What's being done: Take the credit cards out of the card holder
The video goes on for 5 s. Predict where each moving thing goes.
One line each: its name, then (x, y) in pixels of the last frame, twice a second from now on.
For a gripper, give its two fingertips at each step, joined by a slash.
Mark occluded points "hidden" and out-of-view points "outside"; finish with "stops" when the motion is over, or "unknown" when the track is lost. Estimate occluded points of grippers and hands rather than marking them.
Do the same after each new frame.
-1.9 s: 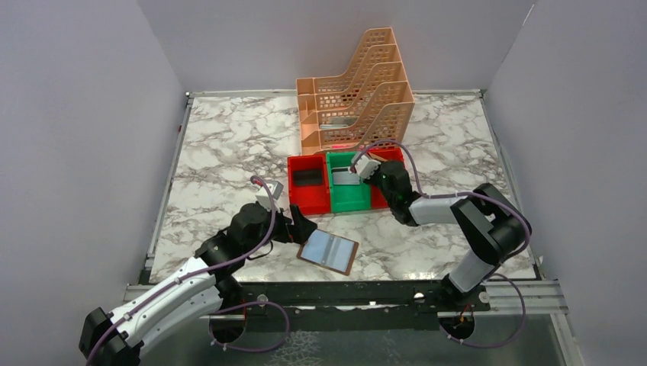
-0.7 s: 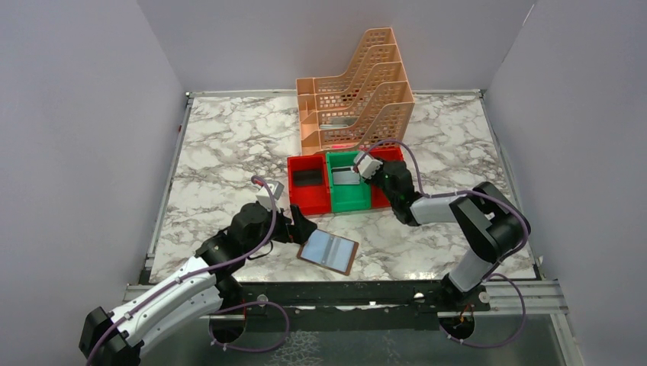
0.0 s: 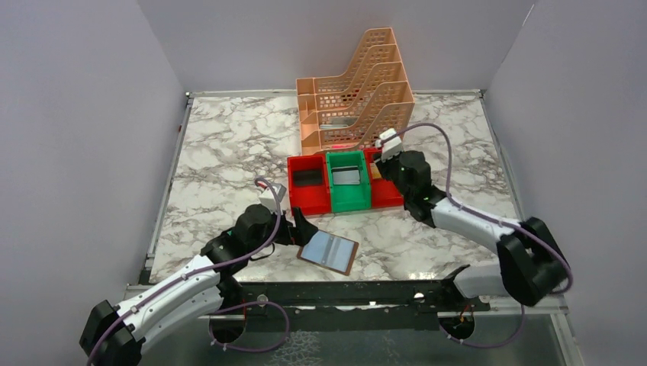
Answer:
brown card holder with clear sleeves: (328, 252) (328, 252) (332, 252) (342, 254) (343, 254) stops
robot's left gripper: (294, 224)/(317, 228) (296, 235)/(315, 238) (303, 244)/(313, 246) (311, 252)/(316, 254) (313, 251)/(324, 255) (320, 255)/(325, 257) stops
robot's right gripper: (378, 157)/(388, 151) (357, 227)/(364, 228) (342, 253)/(349, 254) (351, 252)/(360, 252) (355, 253)/(365, 253) (360, 253)/(361, 253) (351, 250)/(354, 250) (356, 247)/(364, 247) (360, 246)/(370, 246) stops

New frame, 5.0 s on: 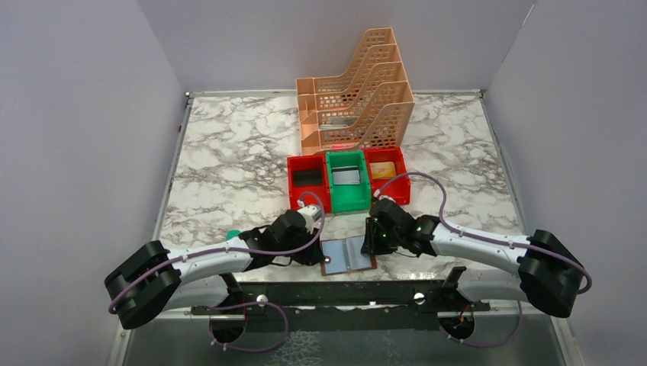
robot's right gripper: (362, 251)/(368, 251) (364, 249)/(373, 249) (368, 251)/(370, 251) (365, 250)/(372, 249) (362, 252)/(372, 250) (360, 250)/(363, 249) (358, 252)/(360, 252) (341, 253)/(342, 253) (355, 254)/(368, 254) (357, 258)/(370, 257) (353, 259)/(364, 259)

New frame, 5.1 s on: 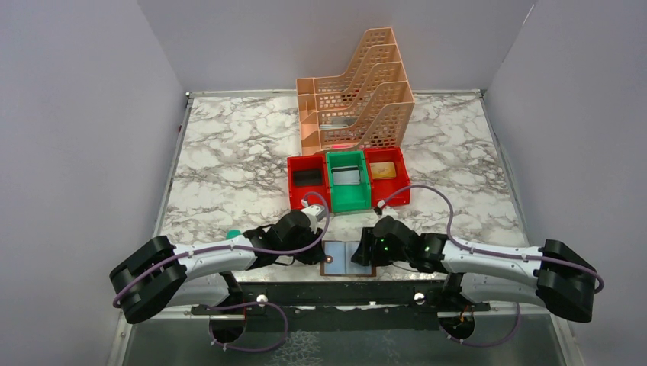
robot's left gripper: (323, 256)/(326, 257) (322, 255)/(325, 257) (324, 254)/(327, 255) (325, 252)/(328, 254) (326, 253)/(329, 254) (327, 254)/(329, 254) (328, 253)/(329, 254) (329, 252)/(331, 252) (329, 251)/(331, 252) (325, 247)/(333, 250) (336, 253)/(339, 254)
robot's right gripper: (352, 259)/(363, 259) (350, 257)/(360, 257) (341, 251)/(348, 252) (347, 254)/(358, 254) (360, 261)/(373, 262) (361, 262)/(369, 262) (354, 252)/(361, 252) (356, 254)/(364, 254) (365, 248)/(374, 249) (348, 257)/(354, 257) (349, 256)/(354, 257)

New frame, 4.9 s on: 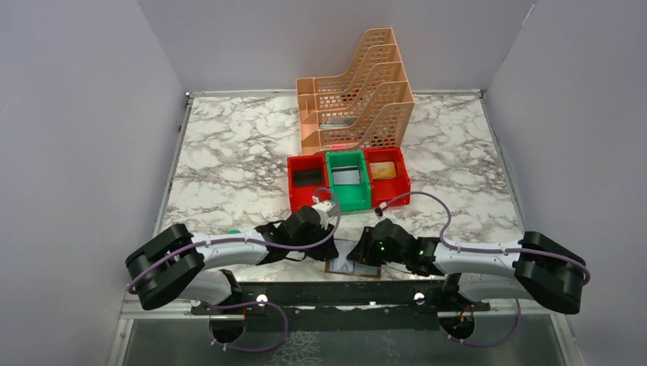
robot's right gripper: (349, 256)/(354, 257) (350, 256)/(354, 257) (354, 259)/(354, 259) (358, 258)/(358, 258) (356, 259)/(356, 259) (357, 258)/(357, 258) (358, 257)/(361, 259) (353, 258)/(354, 259) (357, 259)/(357, 259) stops

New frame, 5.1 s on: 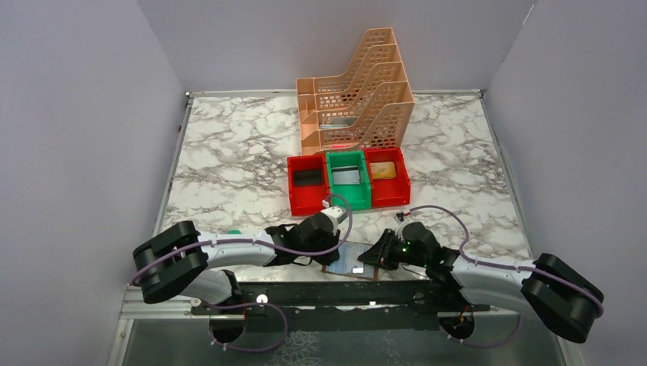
grey credit card: (350, 259) (350, 259) (350, 259) (350, 259) (353, 259) (358, 259) (362, 257) (363, 256) (363, 240) (362, 224) (361, 204)
robot's left gripper: (337, 255)/(339, 256) (344, 248)/(346, 250) (346, 260)/(347, 261) (346, 259)/(347, 259) (343, 256)/(344, 257) (340, 253)/(344, 255) (336, 251)/(347, 257) (322, 244)/(338, 252) (315, 243)/(330, 250) (304, 233)/(324, 238) (279, 209)/(305, 208)
robot's right gripper: (360, 257)/(362, 259) (359, 257)/(359, 258) (360, 258)/(362, 258) (357, 255)/(360, 256) (359, 254)/(359, 254) (361, 254)/(361, 254) (363, 252)/(363, 252) (364, 251)/(364, 251) (356, 254)/(356, 254) (361, 233)/(361, 233) (362, 199)/(362, 199)

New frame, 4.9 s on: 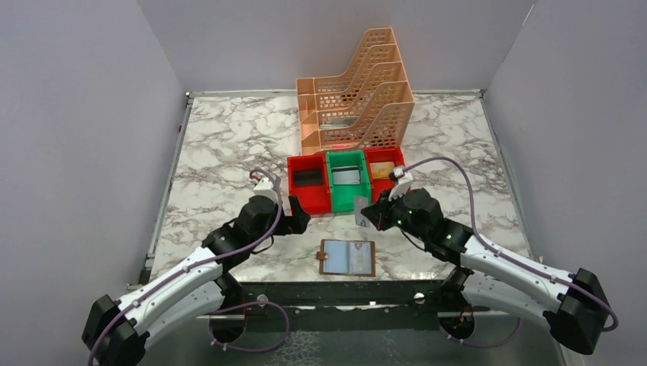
grey credit card: (362, 211) (359, 190) hidden hidden hidden hidden hidden hidden (346, 173) stops
robot's left gripper: (283, 215)/(308, 215) (272, 203)/(301, 205) (260, 203)/(290, 204) (261, 204)/(291, 206) (260, 203)/(290, 205) (261, 203)/(290, 206) (262, 204)/(292, 207) (263, 204)/(292, 208) (269, 207)/(296, 211) (300, 220)/(319, 225) (333, 245)/(345, 250)
robot's right gripper: (363, 209)/(363, 209) (356, 184)/(356, 184) (347, 181)/(347, 181) (345, 168)/(345, 168) (344, 167)/(344, 167) (344, 176)/(345, 172) (344, 179)/(346, 171) (339, 172)/(346, 161) (351, 228)/(365, 218) (370, 234)/(382, 235) (368, 256)/(372, 256)

